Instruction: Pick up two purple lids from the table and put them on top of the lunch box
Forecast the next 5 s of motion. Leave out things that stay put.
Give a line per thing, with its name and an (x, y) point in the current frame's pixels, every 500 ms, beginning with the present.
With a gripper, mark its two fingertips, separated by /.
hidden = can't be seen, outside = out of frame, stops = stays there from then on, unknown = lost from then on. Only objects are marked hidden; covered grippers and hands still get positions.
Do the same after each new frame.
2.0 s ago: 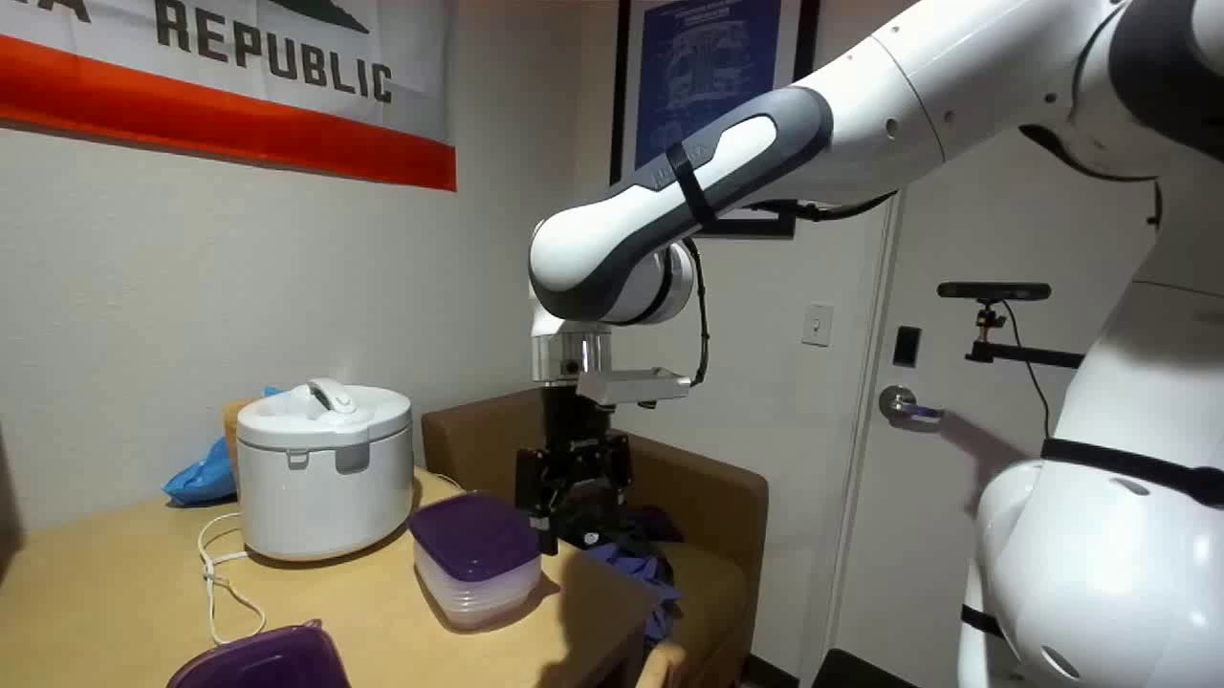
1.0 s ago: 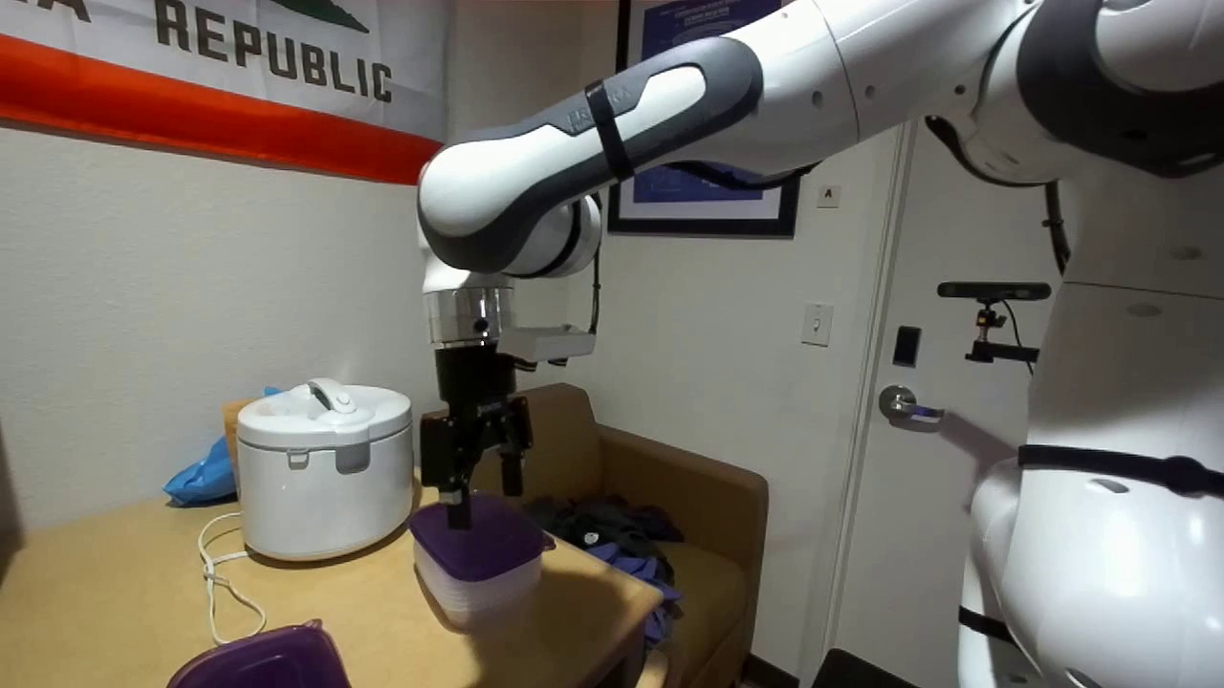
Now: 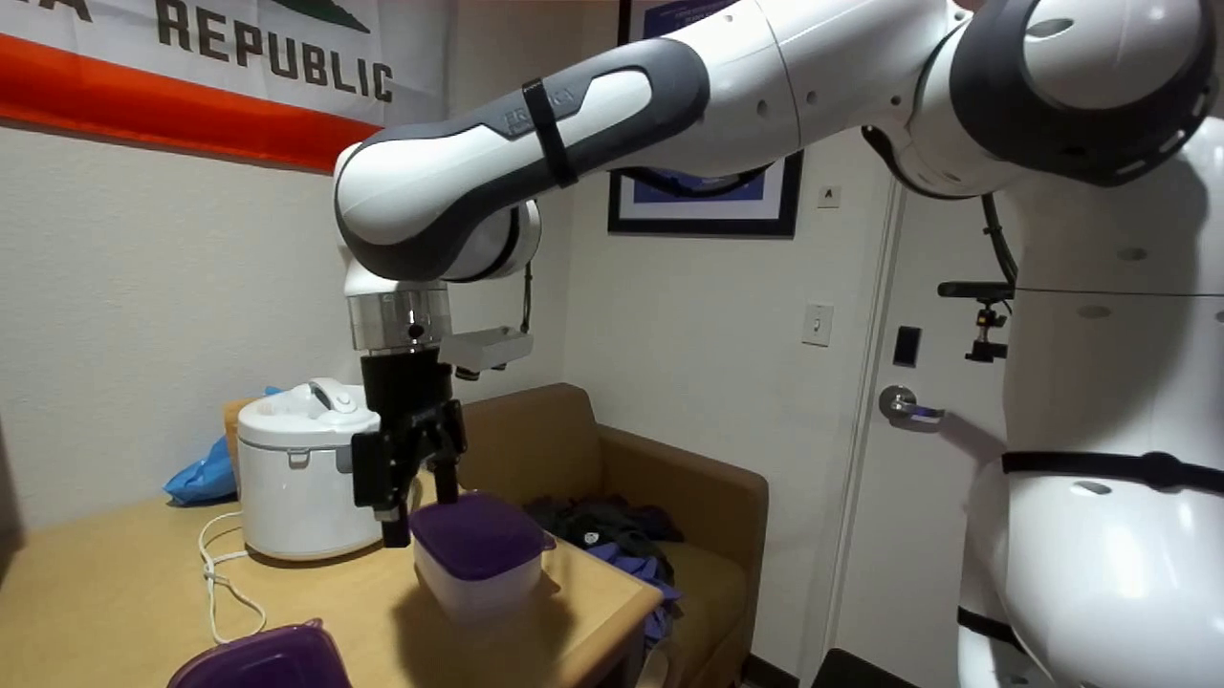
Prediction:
gripper: (445, 503)/(400, 543) (382, 561)/(317, 581) (370, 590)/(299, 599) (359, 597)/(285, 601) (360, 639)/(282, 640) (364, 653)/(285, 655) (367, 666)/(288, 668) (365, 683)/(285, 686) outside outside outside

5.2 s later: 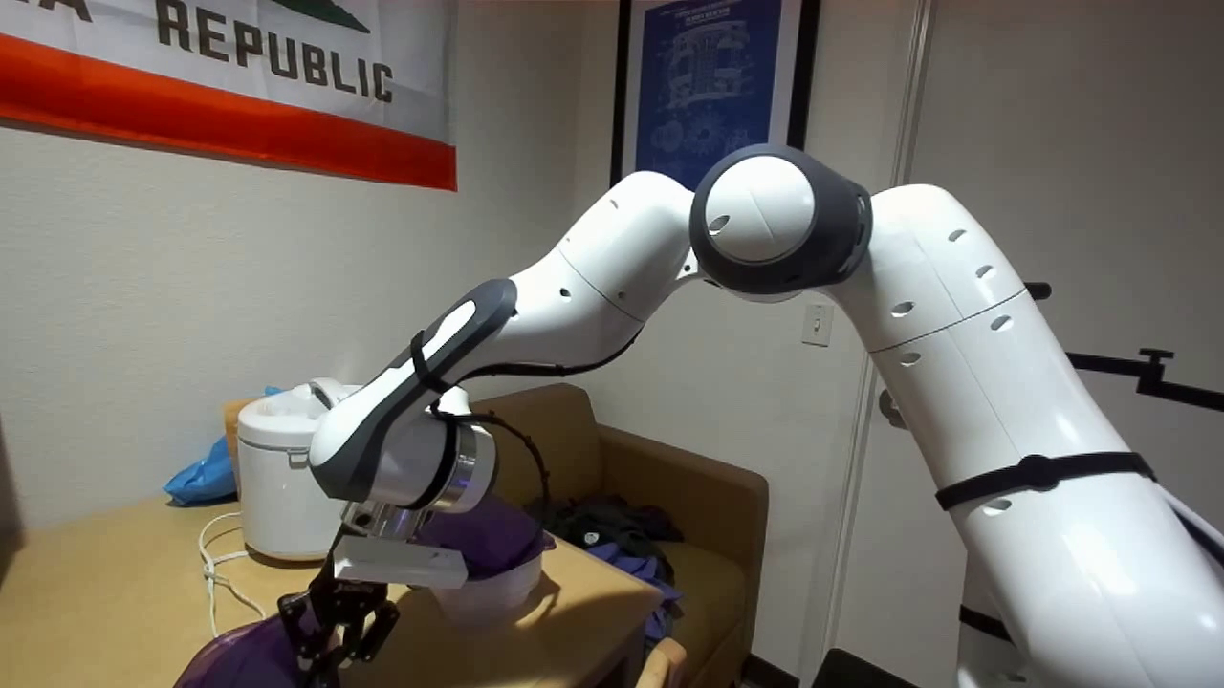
purple lid: (249, 675) (290, 632) (330, 577) (361, 549) (388, 541) (415, 532) (468, 522) (526, 511) (505, 501) (506, 511) (508, 513)
purple lid: (251, 680) (269, 668) stops
purple lid: (251, 684) (269, 672) stops
gripper: (313, 686)/(307, 686) (319, 623)/(314, 623) (361, 567)/(356, 566) (411, 508)/(407, 506) (457, 502)/(453, 500) (457, 511)/(454, 509) (508, 549)/(505, 547) (561, 511)/(559, 509) (539, 496)/(537, 494) (541, 509)/(540, 506) (541, 514)/(540, 512)

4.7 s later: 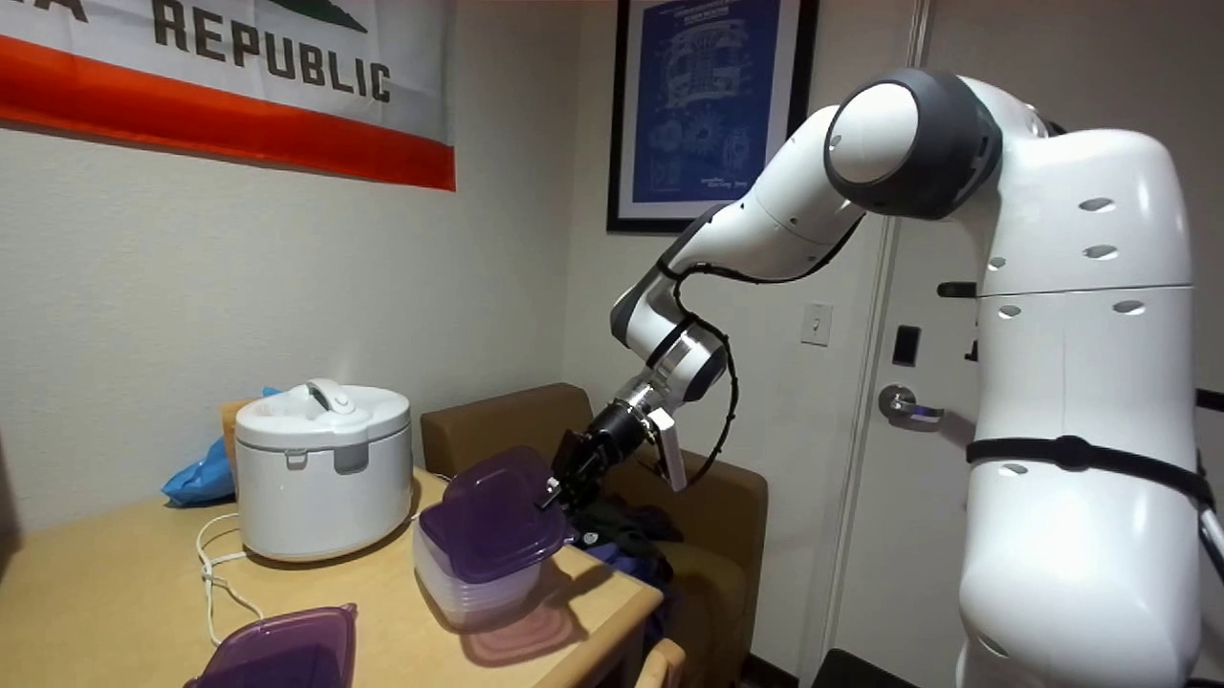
gripper: (542, 512)/(540, 510) (543, 515)/(541, 513) (535, 497)/(534, 495) (526, 511)/(525, 508) (536, 529)/(530, 519) (577, 511)/(558, 483) (601, 489)/(578, 456) (553, 490)/(524, 456) (517, 518)/(482, 485) (511, 526)/(476, 493) (458, 568)/(417, 536)

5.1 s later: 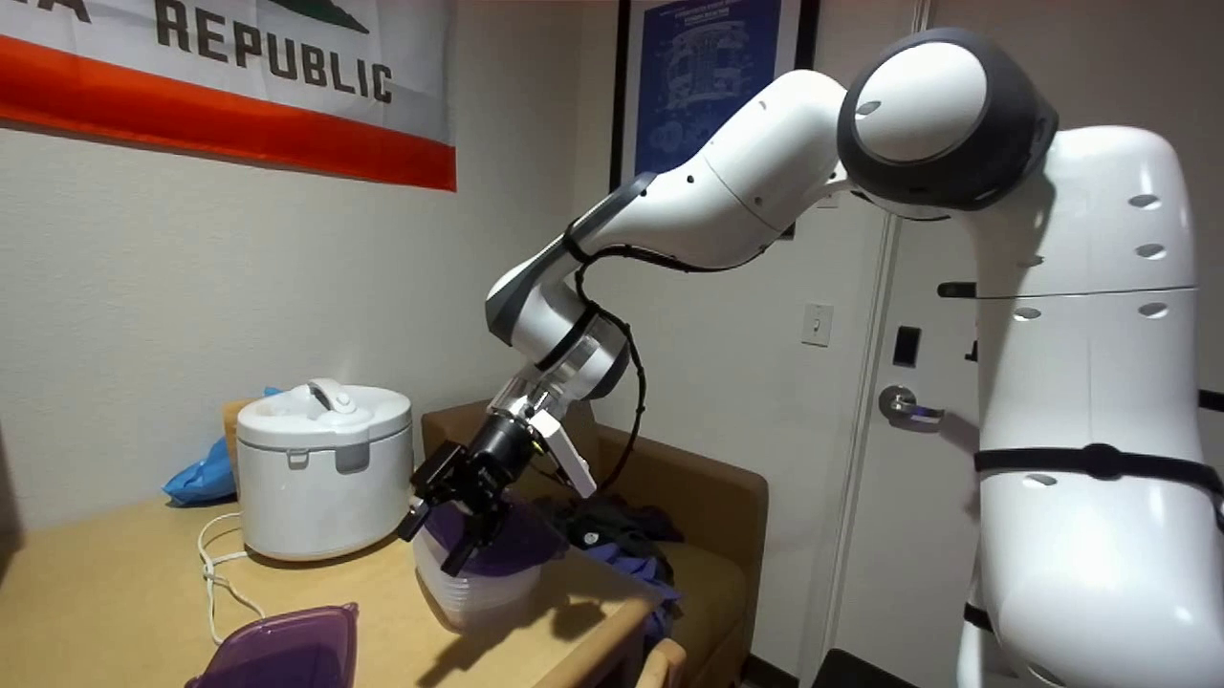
gripper: (449, 571)/(407, 540) (414, 595)/(367, 573) (404, 612)/(353, 596) (398, 630)/(345, 615) (379, 668)/(323, 659) outside (359, 686)/(293, 674) outside/(277, 678) outside/(275, 685) outside outside

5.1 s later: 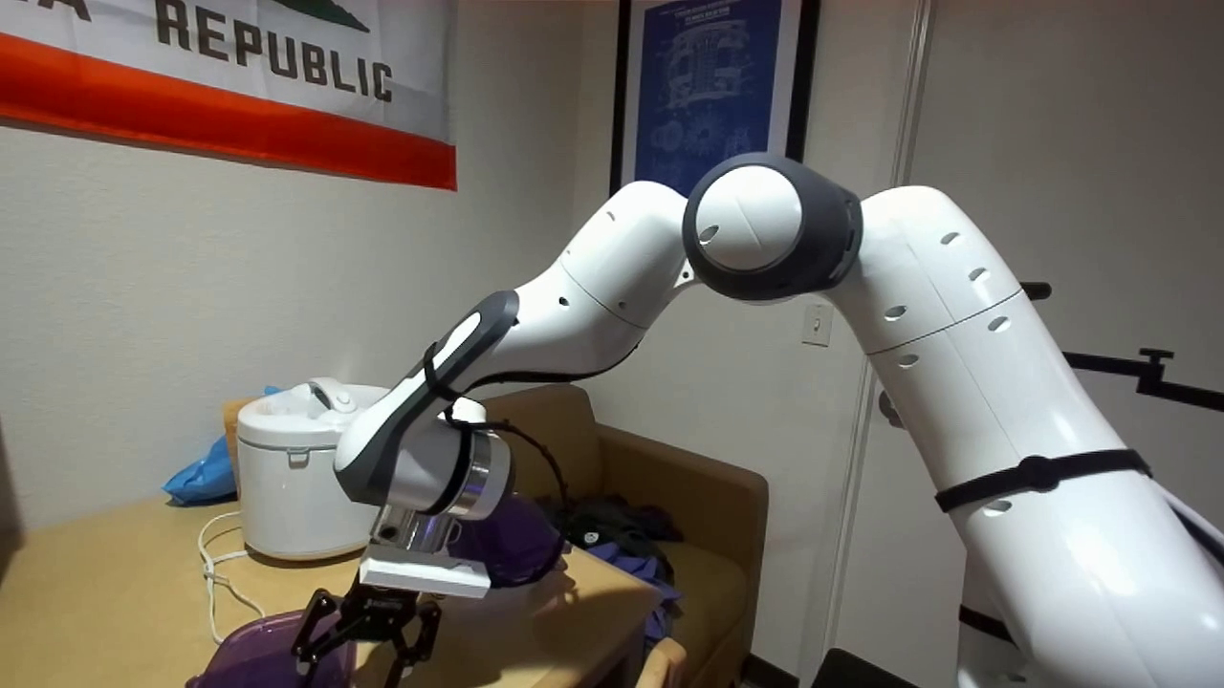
purple lid: (273, 665) (273, 665) (272, 666) (261, 667) (242, 667) (239, 659) (259, 626) (305, 583) (383, 557) (449, 538) (484, 526)
purple lid: (273, 669) (273, 669) (272, 669) (261, 671) (242, 673) (238, 672) (233, 677) (226, 686) stops
gripper: outside (369, 686)/outside outside outside outside outside (320, 638)/(315, 637) (368, 588)/(363, 587) (445, 563)/(441, 561) (500, 553)/(497, 551) (535, 544)/(533, 542)

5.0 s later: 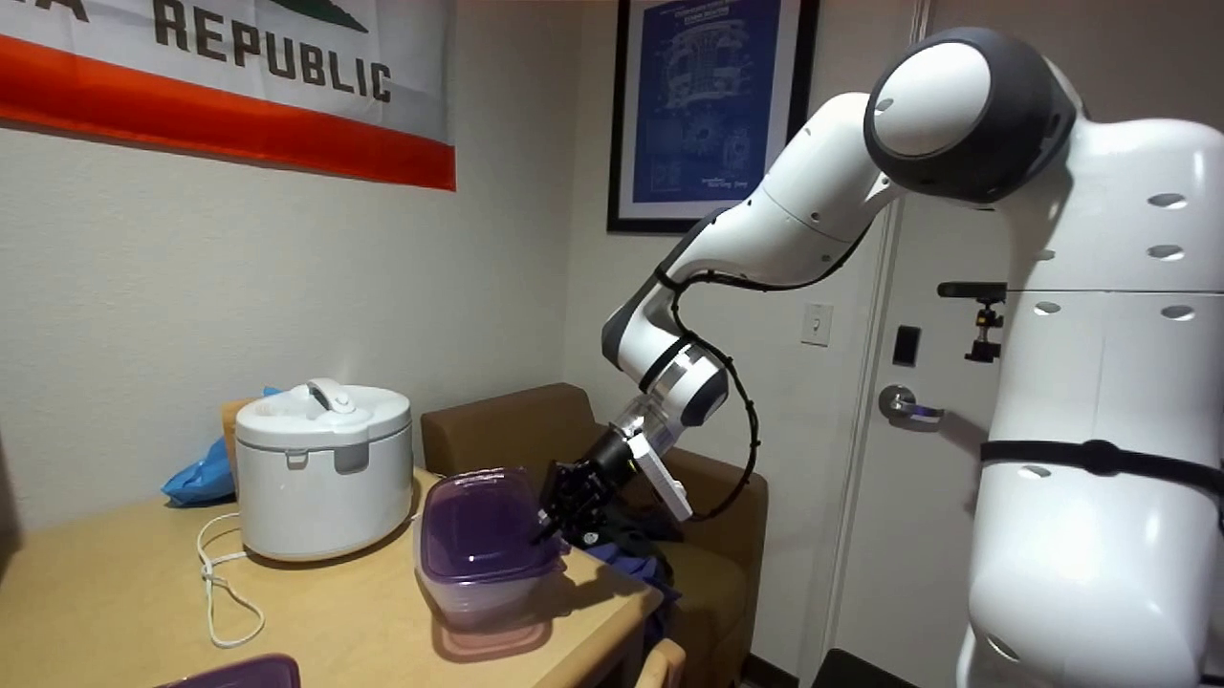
purple lid: (484, 526) (489, 533) (492, 529) (494, 525) (495, 522) (497, 524) (506, 526) (524, 529) stops
gripper: (535, 544)/(533, 542) (540, 553)/(538, 551) (539, 561)/(537, 558) (545, 545)/(542, 542) (543, 536)/(541, 533) (540, 536)/(537, 534) (555, 537)/(538, 517) (612, 519)/(585, 485) (633, 504)/(607, 467) (593, 512)/(566, 472) (557, 535)/(522, 500)

